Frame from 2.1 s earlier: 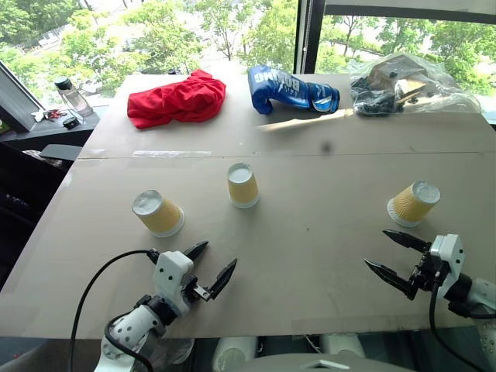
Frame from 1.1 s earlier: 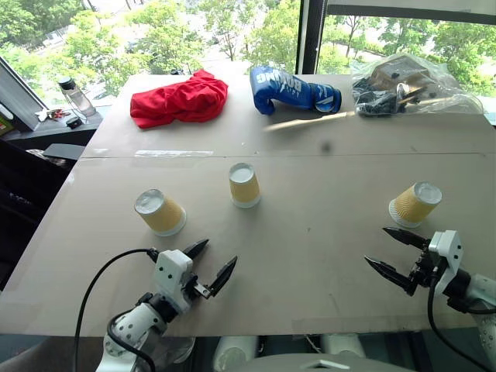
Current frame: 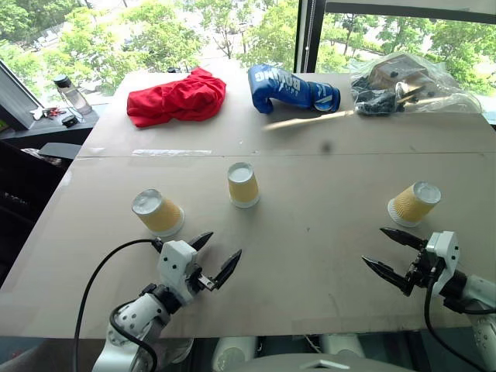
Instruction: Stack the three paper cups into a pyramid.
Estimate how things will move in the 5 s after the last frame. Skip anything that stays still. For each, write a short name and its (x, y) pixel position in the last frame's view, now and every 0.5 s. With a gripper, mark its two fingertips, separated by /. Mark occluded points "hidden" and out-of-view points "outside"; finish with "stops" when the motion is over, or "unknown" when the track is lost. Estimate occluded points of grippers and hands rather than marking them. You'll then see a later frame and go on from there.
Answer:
yellow paper cup: (159, 213) (159, 213) (159, 213) (159, 213) (160, 212) (160, 211) (169, 206) (188, 193) (239, 205) (274, 210) (305, 209)
left gripper: (214, 232)/(242, 249) (158, 225)/(197, 227) (135, 204)/(178, 207) (135, 193)/(177, 195) (134, 194)/(176, 195) (132, 195)/(174, 196) (146, 193)/(177, 192) (167, 177)/(198, 183) (227, 181)/(250, 198) (267, 187)/(286, 206) (302, 185)/(318, 207)
right gripper: (379, 228)/(361, 256) (367, 217)/(354, 253) (359, 205)/(347, 246) (359, 205)/(347, 245) (359, 205)/(346, 244) (358, 205)/(345, 244) (357, 204)/(345, 244) (358, 205)/(346, 245) (367, 205)/(352, 243) (373, 206)/(357, 244) (374, 209)/(358, 248)

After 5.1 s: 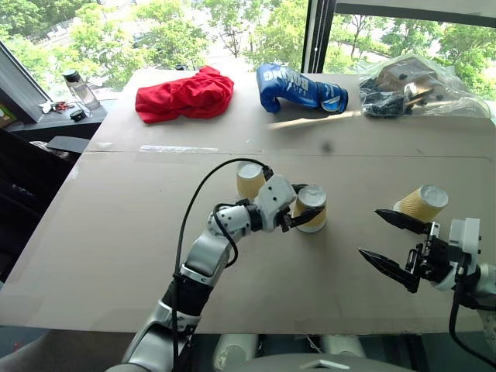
yellow paper cup: (311, 208) (335, 201) stops
yellow paper cup: (250, 181) (250, 181) (250, 181) (250, 181) (250, 181) (251, 181) (264, 179) (288, 183) (301, 196) stops
left gripper: (308, 184)/(325, 207) (335, 177)/(352, 200) (339, 152)/(359, 187) (310, 144)/(334, 179) (261, 157)/(289, 180) (235, 164)/(263, 178) (253, 160)/(277, 173) (281, 163)/(302, 179) (299, 173)/(318, 195) (300, 166)/(320, 196) (295, 163)/(310, 201)
right gripper: (374, 210)/(358, 249) (387, 209)/(367, 245) (396, 208)/(375, 243) (395, 208)/(375, 243) (390, 207)/(372, 243) (387, 208)/(369, 243) (387, 208)/(368, 243) (389, 209)/(369, 244) (393, 212)/(371, 246) (406, 205)/(380, 237) (437, 190)/(402, 211)

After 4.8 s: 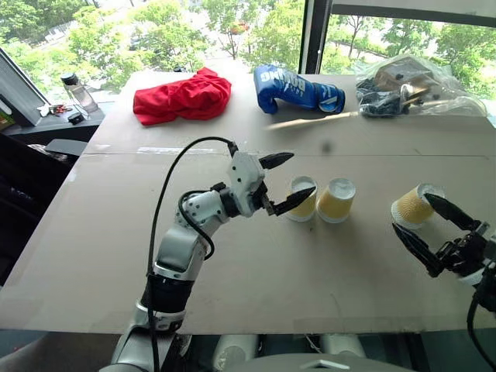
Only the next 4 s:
yellow paper cup: (419, 206) (419, 206) (414, 203) (409, 198) (377, 173) (342, 167) (326, 168) (325, 173) (323, 172)
left gripper: (295, 154)/(316, 187) (296, 177)/(301, 222) (298, 172)/(303, 217) (294, 168)/(301, 212) (272, 162)/(282, 201) (261, 160)/(273, 196) (257, 160)/(270, 195) (257, 160)/(270, 195) (241, 192)/(260, 219)
right gripper: (424, 194)/(392, 223) (456, 184)/(416, 194) (440, 192)/(405, 196) (433, 184)/(401, 189) (402, 153)/(369, 166) (364, 143)/(333, 163) (343, 143)/(315, 166) (334, 142)/(314, 171) (394, 195)/(375, 222)

